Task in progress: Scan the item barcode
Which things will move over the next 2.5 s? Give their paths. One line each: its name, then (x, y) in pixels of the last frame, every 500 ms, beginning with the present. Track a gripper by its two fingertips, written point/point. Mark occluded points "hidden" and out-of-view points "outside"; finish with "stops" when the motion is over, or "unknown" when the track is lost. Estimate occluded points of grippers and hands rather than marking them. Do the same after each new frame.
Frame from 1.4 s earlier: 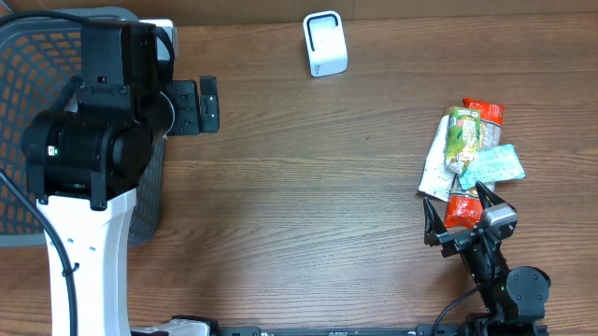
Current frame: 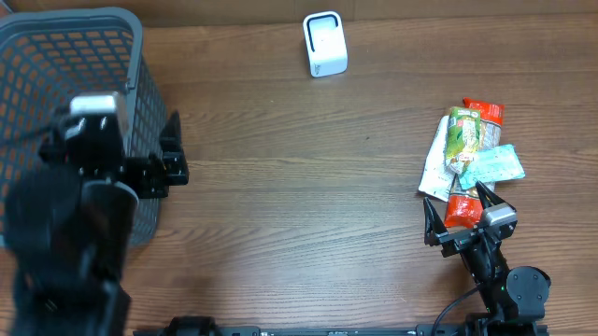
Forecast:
left gripper: (58, 116)/(176, 111) (133, 173)/(211, 173) (165, 192)/(227, 193) stops

